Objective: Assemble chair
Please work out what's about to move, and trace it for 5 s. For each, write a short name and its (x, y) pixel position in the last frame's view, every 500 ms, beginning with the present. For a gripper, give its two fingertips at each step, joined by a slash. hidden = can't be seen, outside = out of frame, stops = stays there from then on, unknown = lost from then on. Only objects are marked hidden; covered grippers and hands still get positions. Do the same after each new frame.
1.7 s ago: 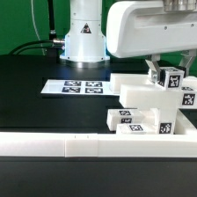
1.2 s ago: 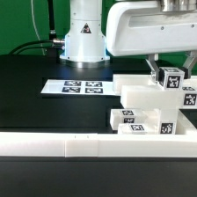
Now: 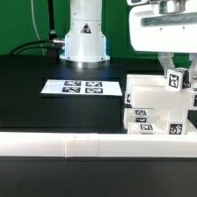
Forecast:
white cube nut with tags: (179, 80) (181, 79) (181, 79) (181, 79) (180, 79) (176, 79) (172, 80) (164, 80) (152, 80) (147, 79) (147, 79)
white chair assembly: (170, 104) (171, 104) (171, 104) (171, 104) (170, 104) (169, 105) (168, 105) (165, 106) (161, 106) (159, 106) (159, 106)
gripper: (175, 79)/(189, 81) (168, 77)/outside (163, 79)/outside (165, 82)/outside (161, 86)/(195, 80) (168, 85)/(183, 83) (166, 85)/(183, 84) (157, 84)/(173, 86) (143, 83)/(155, 86) (142, 71)/(164, 76) (139, 52)/(172, 53)

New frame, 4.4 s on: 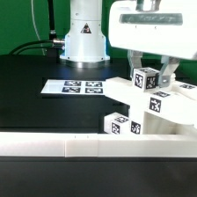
gripper: (141, 77)/(160, 82) (140, 51)/(172, 53) (140, 52)/(172, 54) (164, 37)/(193, 35) (161, 40)/(194, 40) (157, 42)/(190, 42) (131, 60)/(161, 60) (126, 62)/(156, 62) (122, 75)/(151, 76) (119, 76)/(148, 78) (119, 85)/(147, 88)

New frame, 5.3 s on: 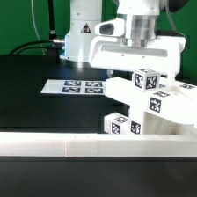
white cube nut with tags: hidden hidden hidden hidden hidden (119, 60) (125, 54) (132, 46) (139, 39) (152, 45) (164, 51)
gripper: (118, 87)/(146, 90) (116, 93)/(144, 96) (114, 95)/(141, 99) (118, 97)/(136, 100) (120, 94)/(132, 96) (111, 63)/(125, 64) (111, 57)/(125, 57) (118, 46)/(133, 46) (132, 42)/(149, 42) (132, 43)/(148, 44) (153, 53)/(171, 53)

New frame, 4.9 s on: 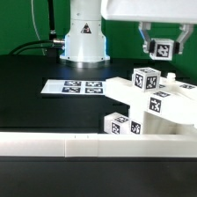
white cube nut with tags: (162, 50) (170, 55) (173, 59) (171, 61) (173, 62) (175, 63) (177, 65) (175, 65) (172, 66) (173, 68) (173, 69)
gripper: (154, 52)/(172, 53) (155, 54)/(172, 55) (163, 63)/(181, 63) (165, 65)/(182, 66) (168, 68)/(185, 68) (167, 68)/(185, 69) (169, 67)/(186, 68) (166, 68)/(183, 69) (164, 68)/(182, 69) (166, 70)/(183, 71) (166, 72)/(183, 73)

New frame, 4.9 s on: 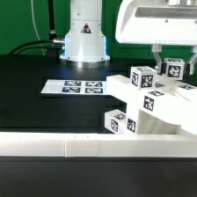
white cube nut with tags: (143, 78) (142, 78) (140, 78) (140, 78) (140, 78) (140, 78) (140, 78) (140, 78) (139, 77) (138, 76) (137, 75)
white cube nut with tags: (174, 69) (171, 69) (170, 69) (170, 69) (170, 69) (170, 69) (169, 69) (170, 69) (172, 69) (173, 69) (174, 70)
gripper: (166, 72)/(183, 73) (159, 71)/(189, 73) (154, 59)/(194, 60) (147, 51)/(188, 49) (152, 59)/(192, 58) (152, 64)/(191, 63) (155, 69)/(183, 68) (160, 69)/(177, 68) (163, 68)/(178, 69) (164, 69)/(179, 70) (159, 67)/(195, 68)

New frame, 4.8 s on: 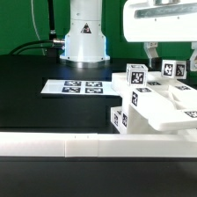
gripper: (159, 67)/(189, 69) (156, 68)/(195, 68) (159, 70)/(195, 68) (158, 71)/(191, 70) (165, 71)/(180, 71) (165, 71)/(180, 71) (166, 71)/(182, 72) (168, 71)/(184, 72) (171, 74)/(182, 76) (167, 72)/(186, 75) (161, 70)/(195, 72)

